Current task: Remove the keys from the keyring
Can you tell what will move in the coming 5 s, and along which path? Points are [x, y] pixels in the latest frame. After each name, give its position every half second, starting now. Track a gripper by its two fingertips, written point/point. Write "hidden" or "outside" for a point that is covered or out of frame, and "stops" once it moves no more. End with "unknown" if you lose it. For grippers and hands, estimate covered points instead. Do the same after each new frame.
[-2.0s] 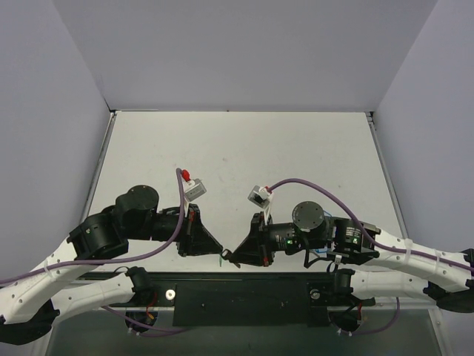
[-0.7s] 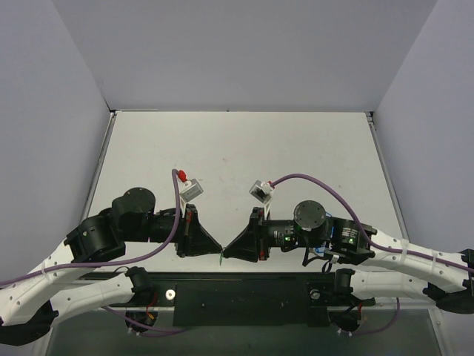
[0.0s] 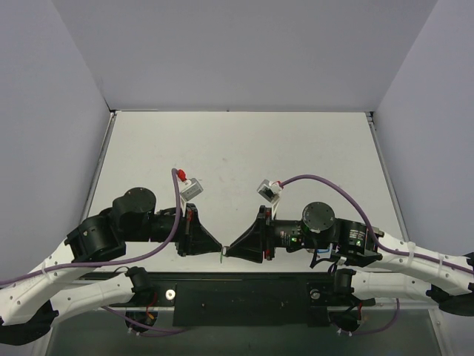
green key tag with ring: [221, 257] [220, 258] [219, 257] [217, 255] [217, 258] [216, 261] [216, 266] [220, 270] stops
silver key: [230, 253] [232, 255] [230, 255] [228, 255] [228, 257] [229, 260] [230, 264] [229, 263] [225, 260] stops
robot's left gripper: [221, 246]/[221, 246] [221, 247]/[221, 247] [220, 246]/[220, 246] [215, 242]/[218, 244] [211, 239]/[214, 242] [214, 248]/[216, 254] [219, 253]/[220, 257] [222, 257]/[222, 257] [220, 254]/[220, 254] stops
robot's right gripper: [228, 252]/[230, 247] [226, 251]/[227, 248] [224, 250]/[225, 249] [222, 249]/[223, 248] [222, 252]/[222, 250] [221, 255]/[222, 254] [221, 259]/[222, 257] [222, 258]/[222, 257] [226, 262]/[227, 250] [222, 259]/[223, 252] [221, 257]/[221, 255]

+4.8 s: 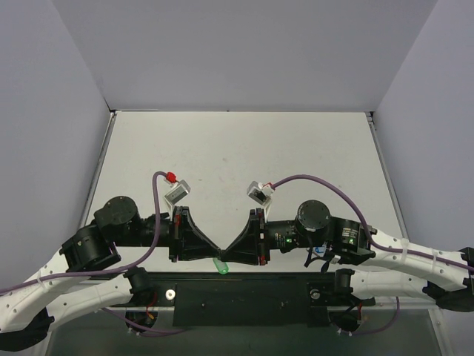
robot's left gripper: [221, 251]/[221, 251] [221, 248]/[222, 255] [218, 244]/[219, 250] [219, 249]/[219, 250] [220, 252]/[220, 252] [220, 243]/[220, 243] [215, 240]/[219, 247] [214, 245]/[216, 254] [214, 251]/[215, 258] [215, 257]/[215, 259] [218, 258]/[218, 259]

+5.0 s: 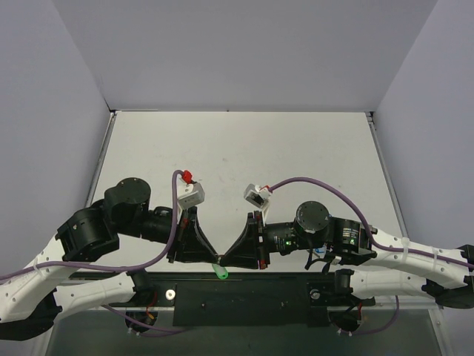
green key tag with ring: [220, 271] [221, 265] [219, 260] [213, 251] [206, 241] [202, 232] [205, 225] [206, 215] [202, 217] [194, 221] [188, 223]
silver key: [224, 260] [225, 255] [225, 249] [221, 244] [216, 238] [213, 232] [220, 224] [232, 217] [244, 220] [273, 226] [305, 241]
robot's left gripper: [218, 258]/[218, 259] [219, 255]/[219, 255] [218, 247]/[218, 247] [215, 234]/[215, 234] [214, 220]/[214, 220] [215, 215]/[215, 215] [211, 209]/[211, 209] [204, 200]/[204, 200] [192, 208]/[192, 208] [200, 212]/[200, 212] [182, 215]/[182, 215]
robot's right gripper: [220, 261]/[221, 259] [222, 257]/[222, 255] [219, 253]/[219, 252] [215, 241]/[216, 240] [209, 234]/[210, 232] [208, 232]/[209, 231] [215, 221]/[216, 220] [228, 216]/[230, 216] [238, 218]/[240, 218] [269, 227]/[271, 227] [315, 229]/[317, 230]

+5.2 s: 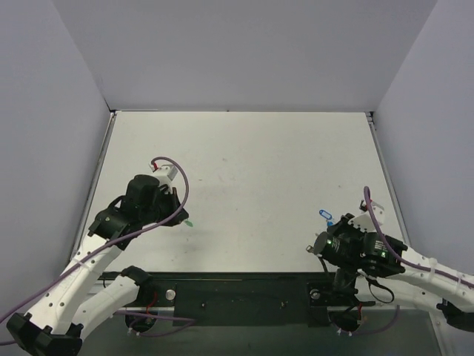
green key tag with ring: [188, 222] [184, 221] [189, 221] [194, 222] [199, 224] [227, 225] [267, 221] [307, 216] [309, 224] [303, 225] [303, 225]
robot's left gripper: [186, 214]/[186, 214] [186, 211]/[186, 211] [186, 211]/[186, 211] [186, 211]/[186, 211] [189, 210]/[189, 210] [226, 225]/[226, 225] [268, 220]/[268, 220] [308, 207]/[308, 207] [316, 203]/[331, 207] [311, 194]/[333, 200] [241, 176]/[262, 180]
robot's right gripper: [330, 227]/[332, 229] [328, 227]/[330, 228] [324, 218]/[337, 226] [315, 218]/[337, 229] [316, 213]/[340, 225] [325, 212]/[347, 223] [331, 213]/[349, 223] [332, 213]/[349, 224] [336, 214]/[351, 223] [338, 215]/[353, 224] [333, 215]/[349, 225]

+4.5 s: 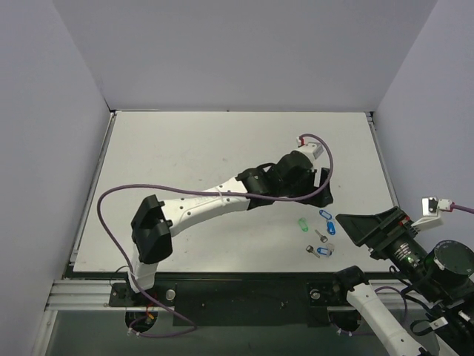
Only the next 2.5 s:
robot's left gripper: [309, 193]/[331, 199] [238, 177]/[259, 180] [171, 192]/[196, 195] [140, 201]/[169, 203] stops
robot's right gripper: [338, 215]/[353, 224] [333, 215]/[349, 225] [328, 216]/[346, 228] [341, 211]/[367, 230] [334, 206]/[362, 224] [327, 205]/[355, 221]

